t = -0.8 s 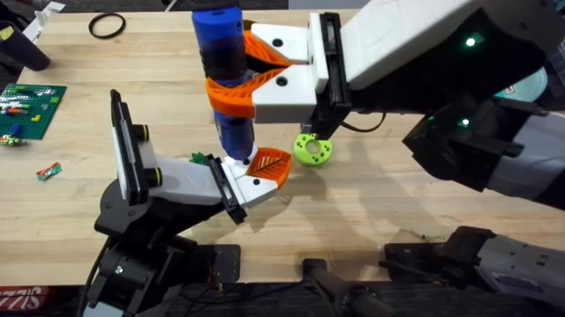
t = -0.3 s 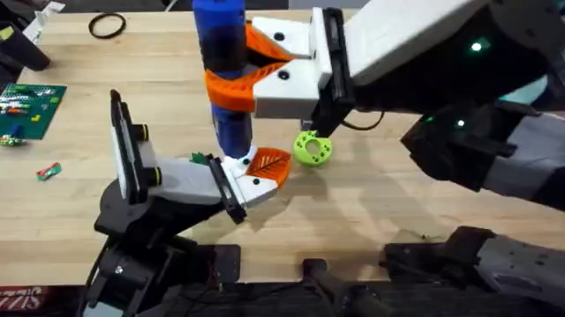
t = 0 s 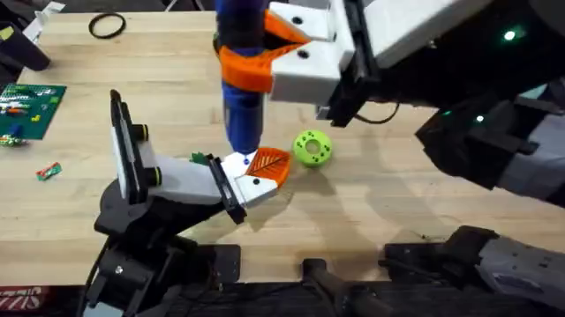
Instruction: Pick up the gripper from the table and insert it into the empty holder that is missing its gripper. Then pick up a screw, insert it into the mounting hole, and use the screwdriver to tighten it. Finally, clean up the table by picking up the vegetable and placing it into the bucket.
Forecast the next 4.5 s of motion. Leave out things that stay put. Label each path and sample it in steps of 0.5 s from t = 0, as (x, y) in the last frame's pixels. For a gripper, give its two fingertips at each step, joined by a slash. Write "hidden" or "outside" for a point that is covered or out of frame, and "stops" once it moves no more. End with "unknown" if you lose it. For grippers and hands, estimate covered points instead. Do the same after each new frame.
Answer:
blue electric screwdriver: (242, 60) (245, 60) (245, 61) (240, 68) (237, 70) (235, 71) (235, 72) (236, 72) (233, 77) (245, 31)
right gripper with orange fingers: (222, 56)/(228, 27) (225, 56)/(231, 26) (226, 58)/(232, 27) (221, 66)/(226, 36) (218, 69)/(223, 39) (216, 70)/(221, 39) (216, 71)/(221, 40) (217, 71)/(222, 41) (214, 79)/(218, 48) (223, 11)/(232, 0)

